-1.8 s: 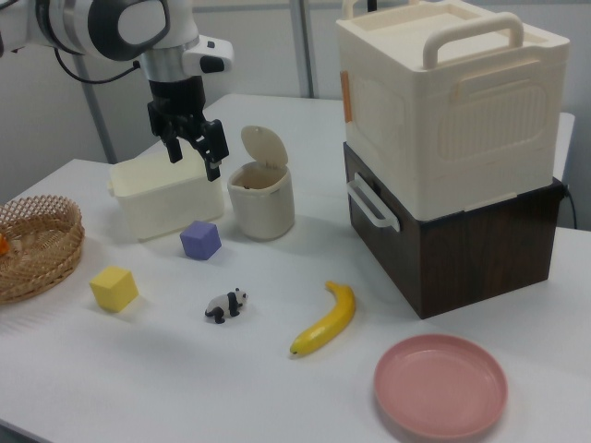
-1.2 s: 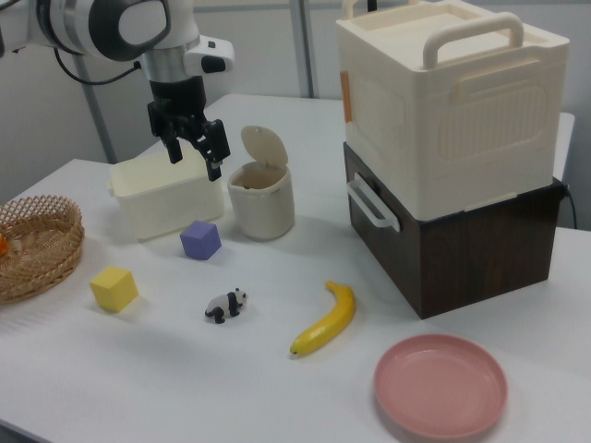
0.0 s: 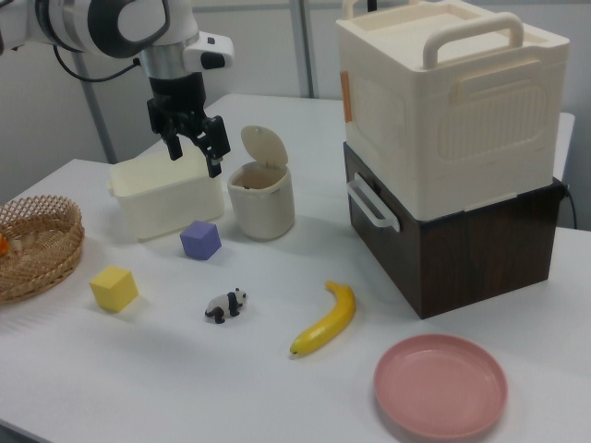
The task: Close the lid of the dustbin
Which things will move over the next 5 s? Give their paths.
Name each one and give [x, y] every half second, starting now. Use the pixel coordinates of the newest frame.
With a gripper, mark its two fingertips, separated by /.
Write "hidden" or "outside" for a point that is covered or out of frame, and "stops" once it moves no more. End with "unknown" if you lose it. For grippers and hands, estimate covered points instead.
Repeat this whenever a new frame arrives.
gripper: [216, 174]/[180, 159] [214, 177]/[178, 162] [213, 177]/[178, 162] [211, 179]/[180, 166] [197, 182]/[186, 178] [200, 168]/[194, 166] [226, 148]/[220, 146] [249, 122]/[245, 120] [270, 105]/[268, 104] [280, 122]/[278, 121] [274, 106]/[272, 105]

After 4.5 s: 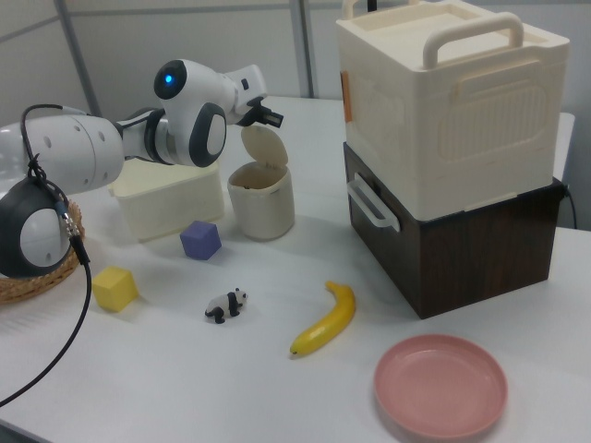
cream dustbin with hinged lid: [261, 189] [262, 191] [262, 193] [262, 195] [262, 197] [261, 199] [261, 199] [261, 199] [262, 200] [265, 200] [267, 201]
gripper: [280, 122]/[278, 121] [274, 106]/[272, 105] [269, 130]/[268, 130] [261, 146]/[261, 146] [252, 167]/[252, 167] [250, 171]/[250, 171] [250, 172]/[249, 172] [250, 174]/[249, 174] [249, 173]/[249, 173] [250, 172]/[250, 172] [259, 169]/[259, 169]

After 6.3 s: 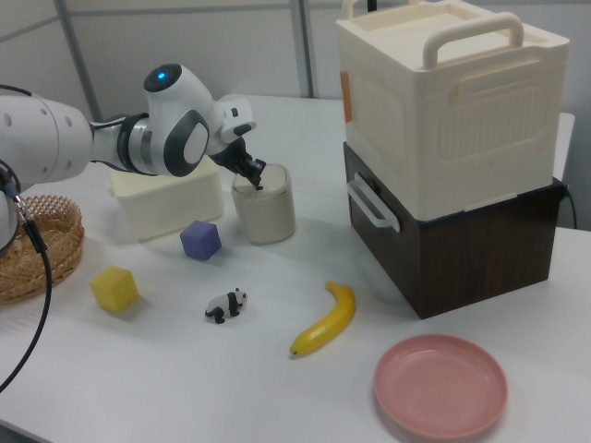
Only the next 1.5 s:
gripper: [259, 182]/[258, 182] [242, 173]/[242, 173] [198, 173]/[194, 173] [196, 194]/[166, 189]

